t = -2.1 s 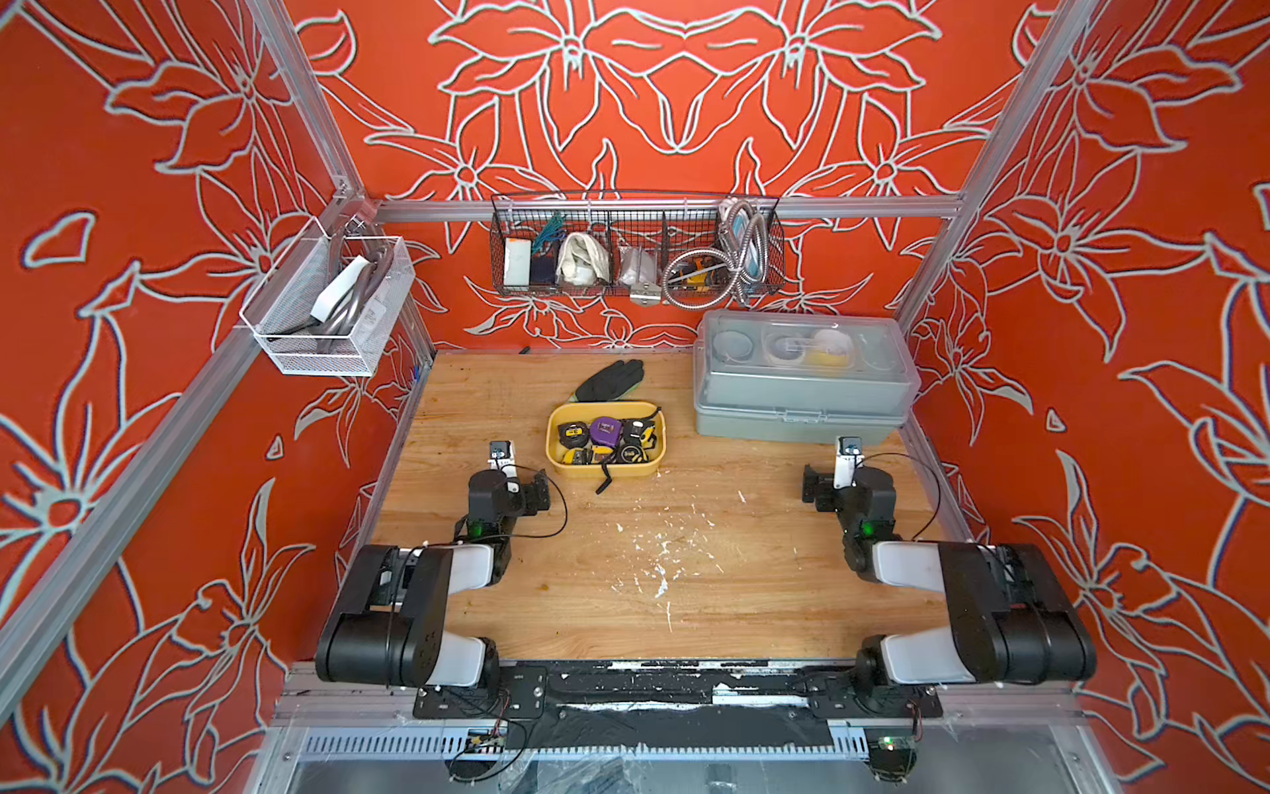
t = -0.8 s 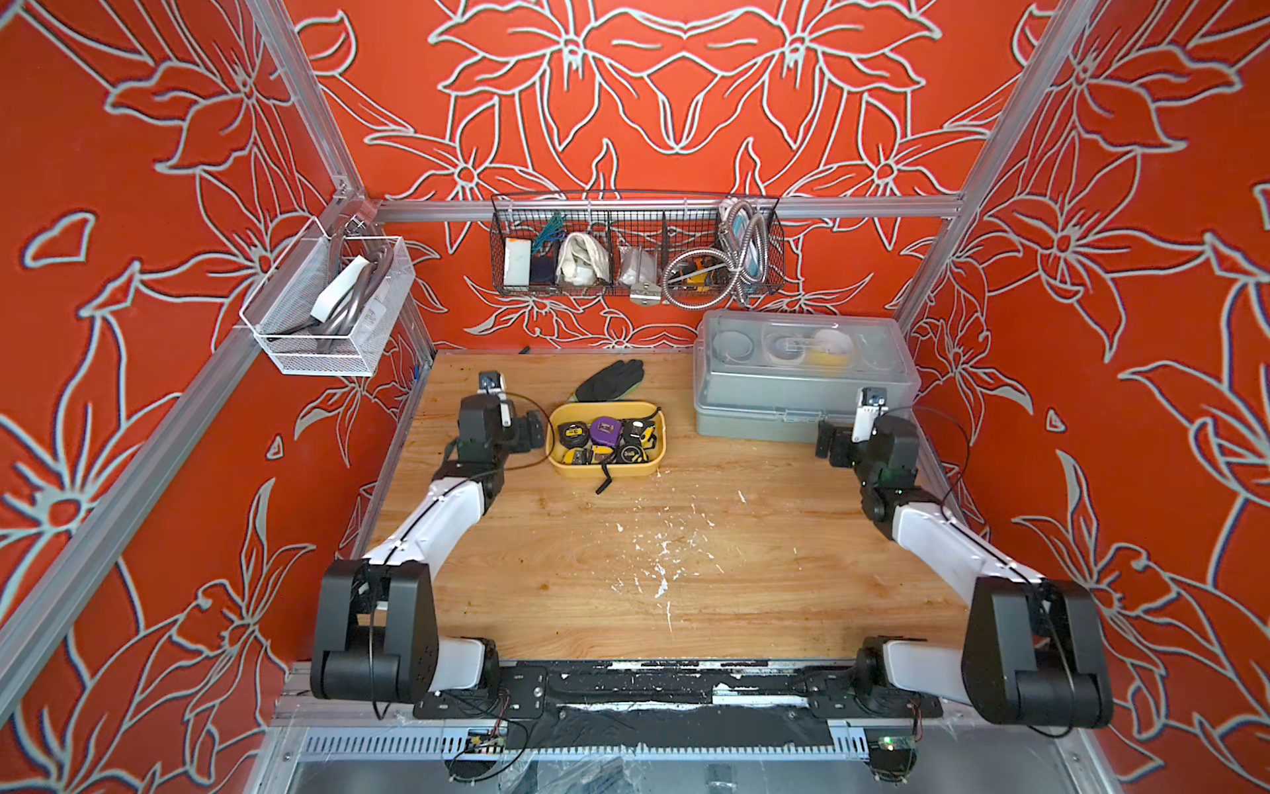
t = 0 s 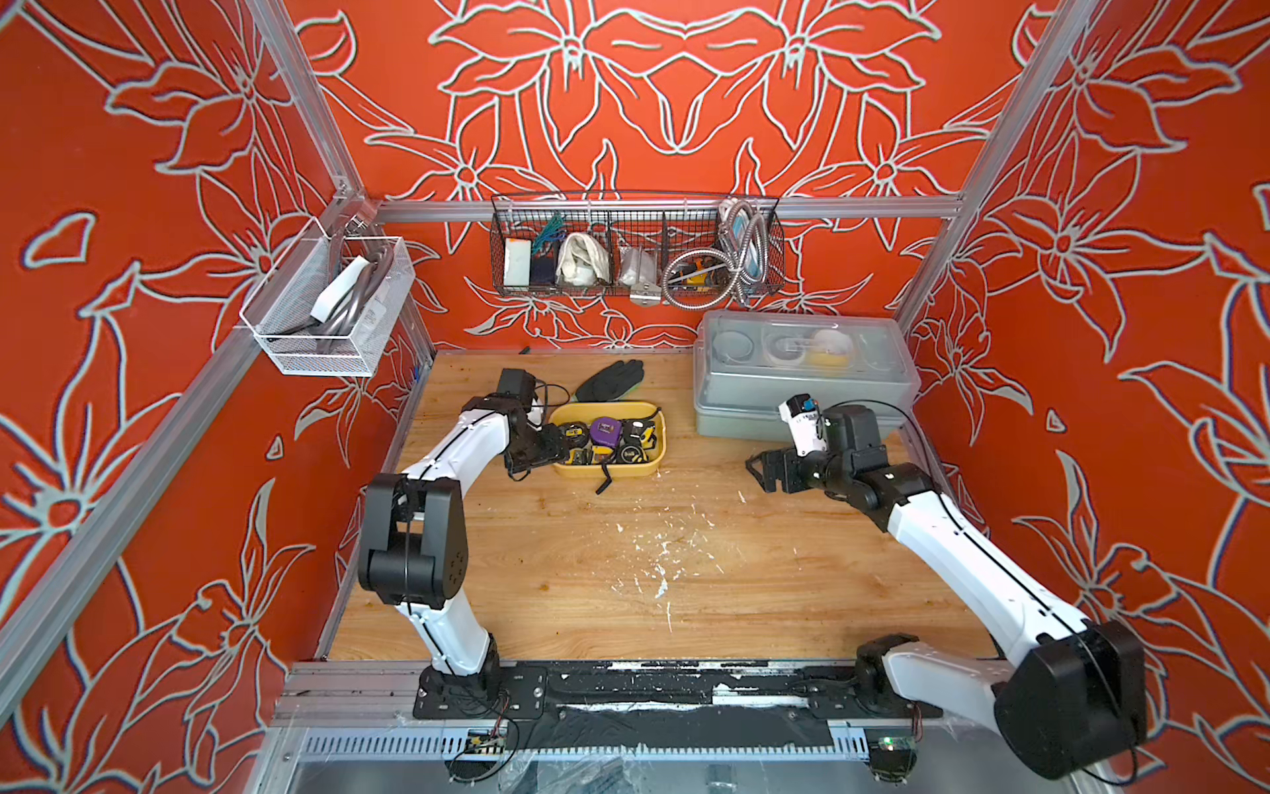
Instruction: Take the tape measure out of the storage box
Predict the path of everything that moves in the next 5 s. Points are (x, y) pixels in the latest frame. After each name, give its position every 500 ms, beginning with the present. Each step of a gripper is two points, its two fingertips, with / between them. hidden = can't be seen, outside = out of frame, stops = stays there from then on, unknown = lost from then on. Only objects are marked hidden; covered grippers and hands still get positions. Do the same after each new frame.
yellow storage box: (605, 439) (605, 439) (609, 457) (617, 492) (617, 492) (617, 492) (615, 495) (611, 501) stops
round black tape measure with yellow label: (574, 433) (574, 433) (578, 450) (587, 482) (587, 482) (587, 482) (586, 483) (585, 480) (591, 468) (598, 470) (598, 476)
purple tape measure: (605, 431) (605, 431) (611, 451) (621, 488) (621, 488) (621, 488) (620, 490) stops
black tape measure with yellow trim: (639, 431) (639, 431) (645, 454) (657, 498) (657, 498) (657, 498) (655, 502) stops
black tape measure with ring pattern: (631, 453) (631, 453) (634, 477) (639, 522) (639, 522) (639, 522) (636, 525) stops
small yellow tape measure: (579, 455) (579, 455) (581, 474) (585, 510) stops
robot's left gripper: (535, 464)/(568, 455) (543, 465)/(563, 460) (552, 474)/(556, 473) (530, 501)/(570, 495) (565, 482)/(607, 477) (572, 476)/(612, 467) (569, 491)/(606, 477) (571, 496)/(599, 485) (574, 474)/(605, 460) (593, 475)/(623, 457) (580, 491)/(611, 472)
robot's right gripper: (749, 463)/(790, 454) (730, 478)/(767, 467) (726, 484)/(762, 473) (722, 491)/(758, 478) (725, 495)/(761, 480) (732, 505)/(769, 489) (732, 508)/(769, 492) (730, 510)/(767, 494) (708, 505)/(731, 484) (644, 493)/(658, 474) (605, 481)/(612, 474)

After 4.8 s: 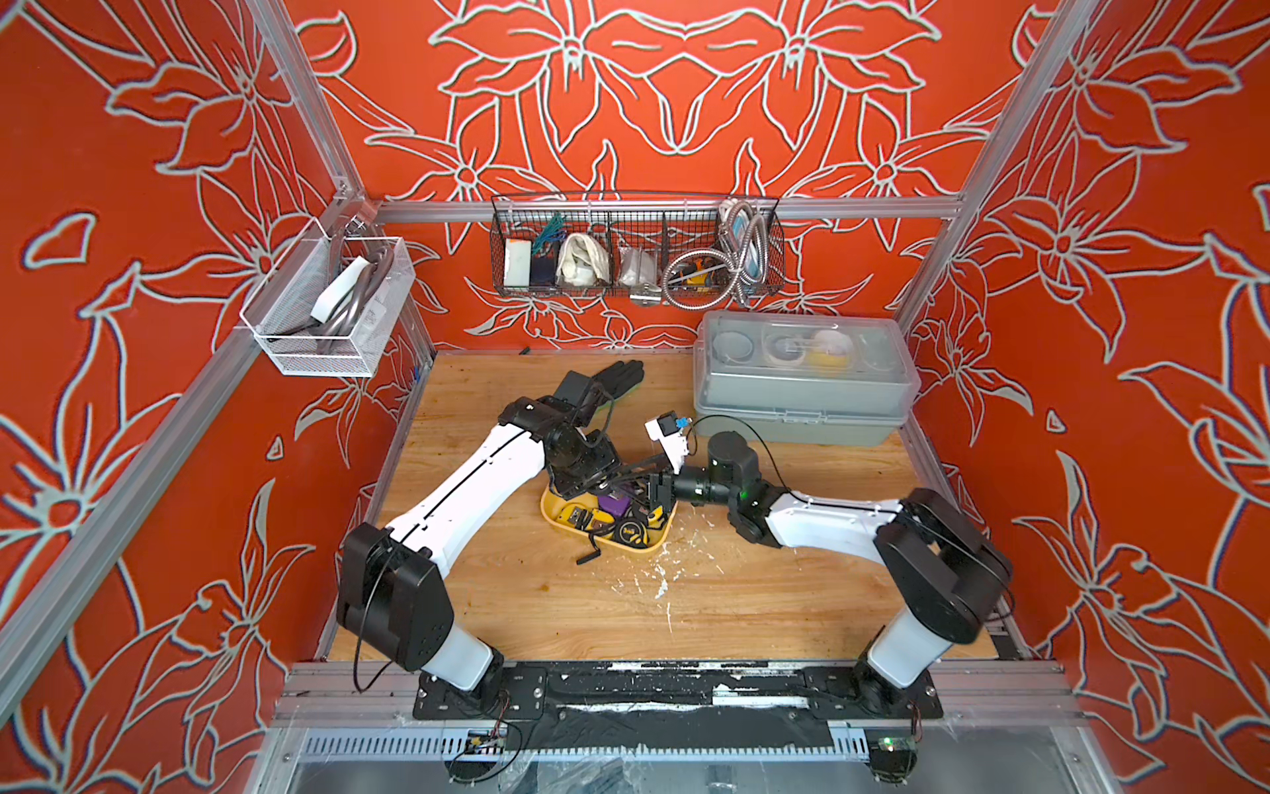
round black tape measure with yellow label: (599, 476) (597, 476) (597, 476) (597, 476) (602, 475) (702, 435) (742, 485) (743, 502) stops
robot's left gripper: (589, 488)/(619, 469) (578, 488)/(608, 468) (584, 481)/(613, 461) (580, 483)/(610, 463) (576, 477)/(623, 453) (570, 459)/(621, 447) (593, 489)/(640, 489) (590, 496)/(637, 497) (587, 496)/(633, 493) (584, 507)/(624, 504) (588, 505)/(619, 503)
robot's right gripper: (613, 482)/(623, 470) (601, 480)/(608, 474) (598, 480)/(604, 475) (595, 478)/(598, 476) (603, 479)/(605, 477) (704, 443)/(708, 442) (752, 499)/(759, 506) (747, 507)/(754, 512) (747, 490)/(769, 498) (752, 489)/(778, 496) (753, 488)/(783, 493)

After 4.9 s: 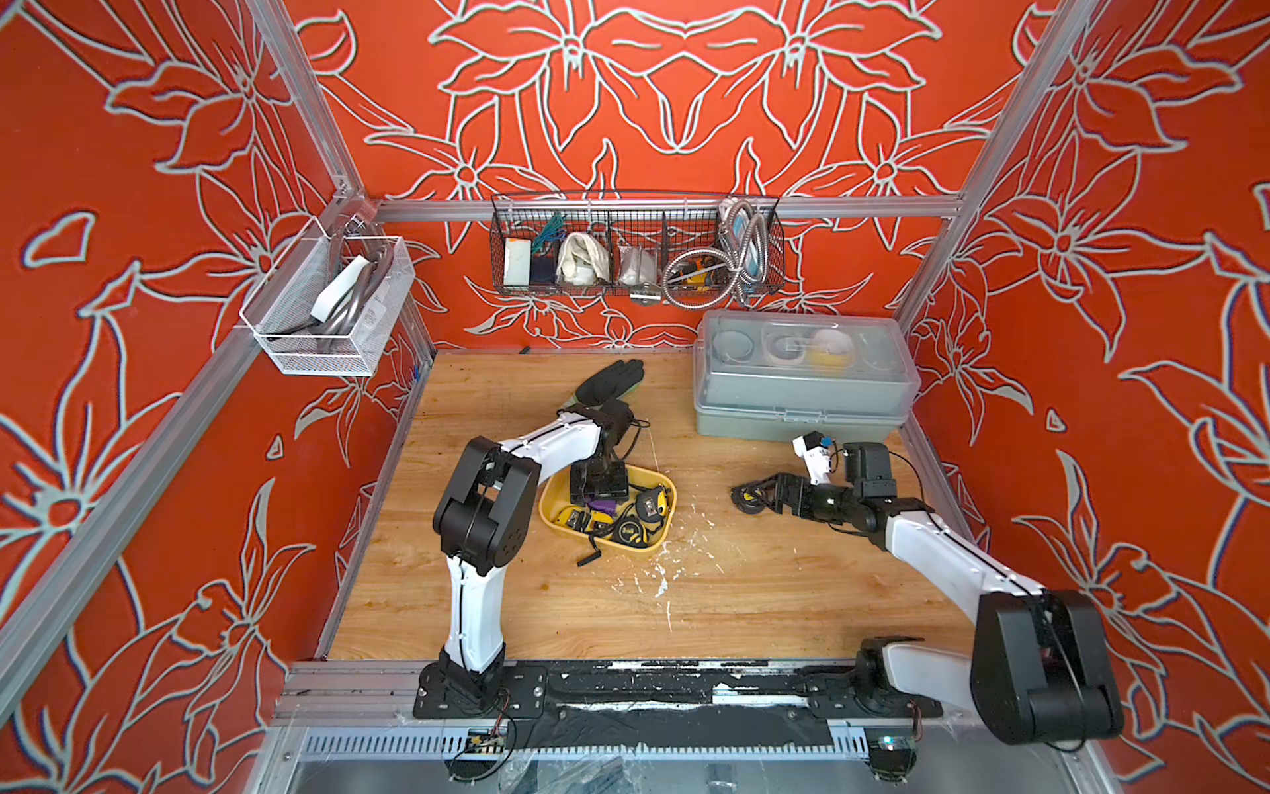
purple tape measure: (605, 500) (617, 489) (631, 490) (643, 494) (650, 493) (684, 478) (745, 496) (790, 526) stops
robot's left gripper: (588, 505)/(619, 503) (601, 487)/(634, 490) (613, 492)/(644, 502) (620, 501)/(650, 514) (621, 500)/(652, 516) (614, 478)/(661, 500) (619, 474)/(666, 491) (620, 493)/(664, 511) (619, 498)/(663, 514) (613, 494)/(647, 502) (613, 494)/(643, 500)
robot's right gripper: (751, 489)/(781, 496) (721, 492)/(744, 493) (673, 477)/(683, 480) (649, 491)/(655, 494) (633, 494)/(636, 496) (642, 482)/(645, 486) (767, 462)/(769, 470) (793, 515)/(799, 525) (789, 511)/(810, 536) (790, 495)/(813, 520) (764, 496)/(787, 513)

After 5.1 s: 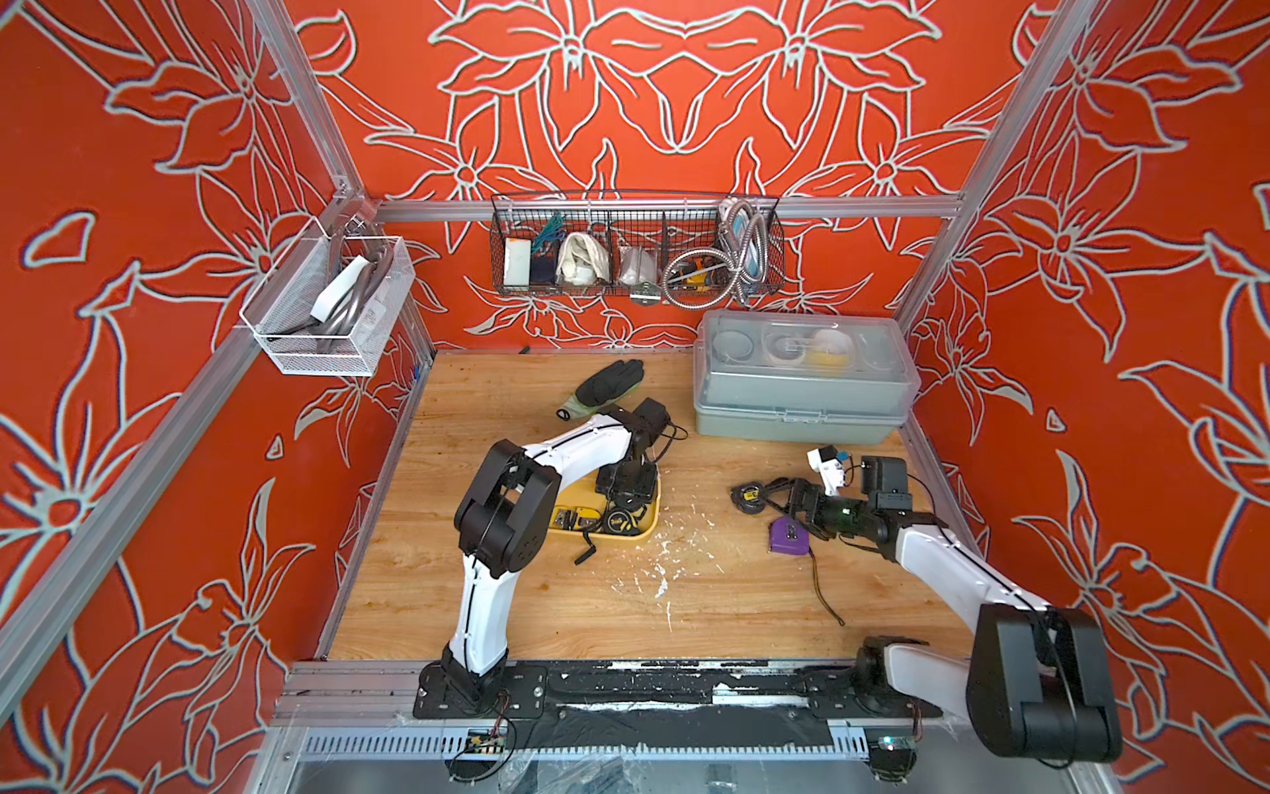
black tape measure with yellow trim: (633, 496) (632, 490) (638, 494) (645, 494) (648, 493) (704, 474) (732, 490) (730, 532) (734, 542) stops
robot's left gripper: (613, 493)/(642, 499) (618, 469)/(649, 479) (626, 493)/(654, 505) (628, 503)/(656, 518) (616, 501)/(645, 517) (586, 455)/(637, 469) (577, 505)/(625, 515) (586, 516)/(632, 527) (597, 516)/(637, 525) stops
robot's right gripper: (761, 495)/(784, 512) (722, 474)/(736, 479) (663, 487)/(672, 491) (642, 500)/(650, 504) (631, 498)/(634, 501) (683, 463)/(686, 468) (744, 509)/(750, 516) (738, 533)/(745, 540) (726, 511)/(755, 524) (737, 490)/(769, 495) (734, 496)/(766, 500)

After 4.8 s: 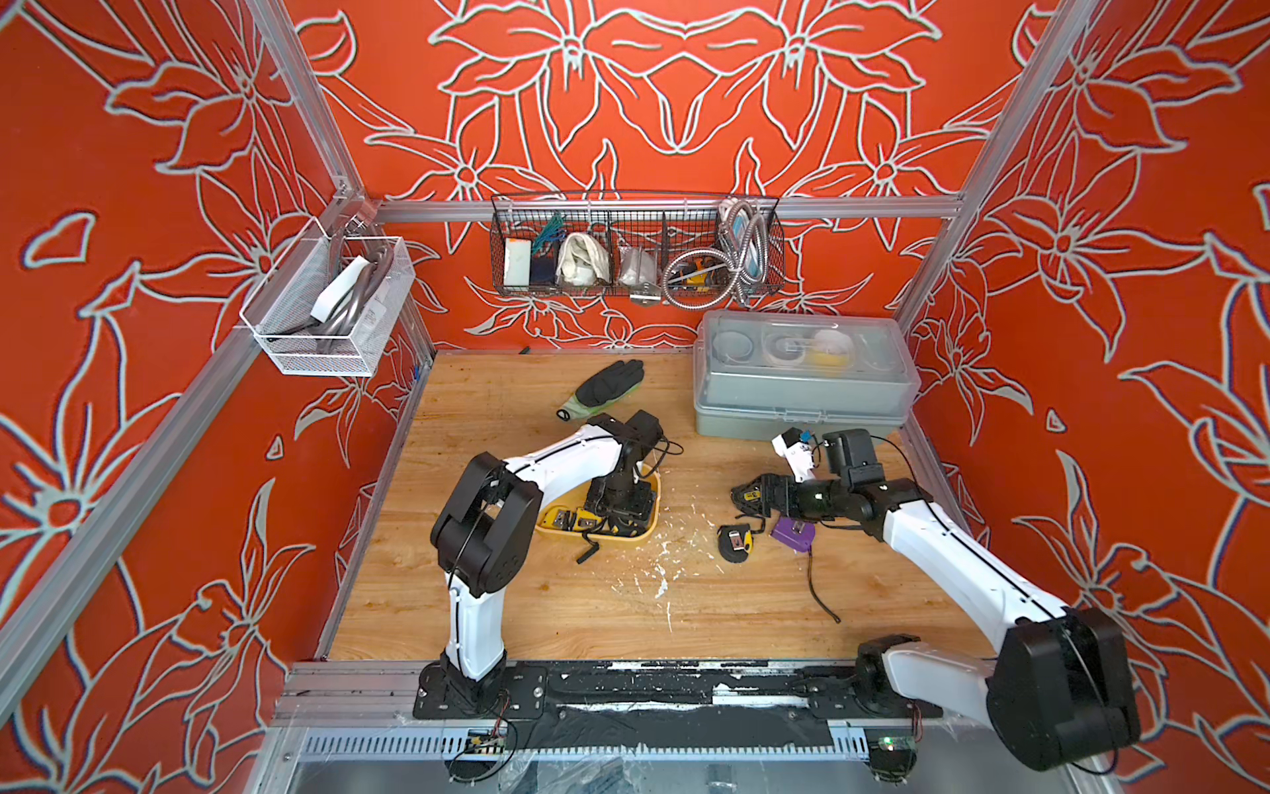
black tape measure with ring pattern: (621, 522) (617, 525) (613, 528) (616, 518) (629, 503) (643, 497) (648, 495) (692, 465) (711, 484) (708, 507) (704, 508)
robot's left gripper: (603, 516)/(639, 526) (584, 527)/(630, 540) (584, 533)/(619, 543) (594, 516)/(623, 527) (613, 505)/(641, 519) (616, 509)/(643, 523) (614, 504)/(642, 519) (576, 465)/(628, 477) (546, 506)/(596, 515) (543, 518)/(592, 527) (547, 531)/(594, 539)
robot's right gripper: (736, 497)/(768, 502) (734, 496)/(765, 499) (729, 498)/(759, 501) (710, 495)/(730, 504) (658, 486)/(668, 492) (636, 494)/(643, 500) (626, 497)/(631, 502) (679, 463)/(682, 470) (707, 501)/(712, 508) (707, 506)/(716, 513) (706, 473)/(731, 480)

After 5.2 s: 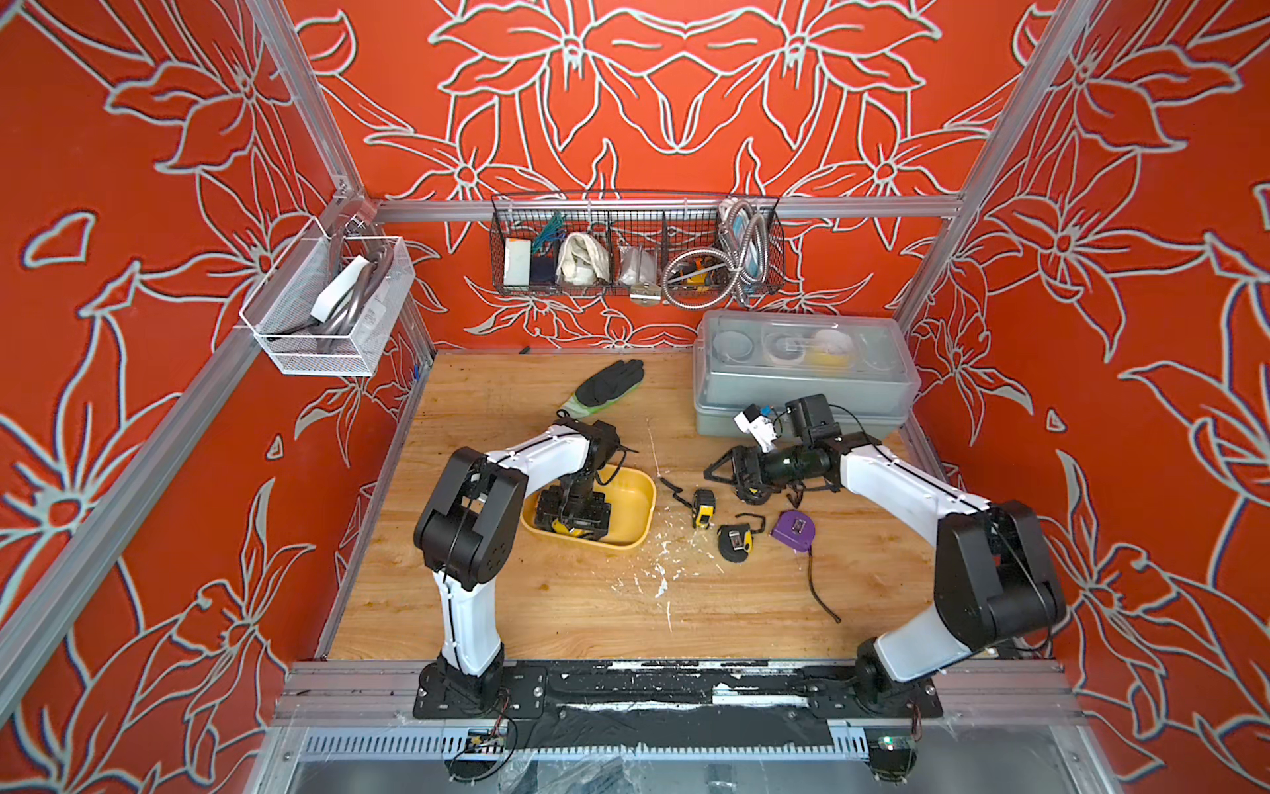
yellow storage box: (587, 506) (587, 506) (587, 506) (587, 506) (587, 506) (587, 506) (589, 504) (593, 498) (595, 492) (599, 486) (603, 482)
small yellow tape measure: (562, 522) (563, 524) (563, 524) (563, 524) (564, 524) (566, 524) (575, 524) (583, 514) (589, 506) (595, 498) (599, 492)
robot's left gripper: (550, 533)/(593, 539) (554, 535)/(593, 540) (554, 536)/(593, 541) (554, 535)/(594, 540) (555, 536)/(594, 540) (557, 537)/(594, 540) (563, 537)/(594, 539) (579, 522)/(600, 524) (568, 514)/(615, 518) (584, 503)/(620, 507) (599, 494)/(616, 496)
robot's right gripper: (707, 475)/(732, 481) (700, 511)/(714, 510) (695, 503)/(718, 503) (688, 497)/(708, 496) (685, 500)/(697, 501) (692, 489)/(720, 497) (701, 471)/(731, 468) (702, 484)/(732, 481) (703, 489)/(733, 486) stops

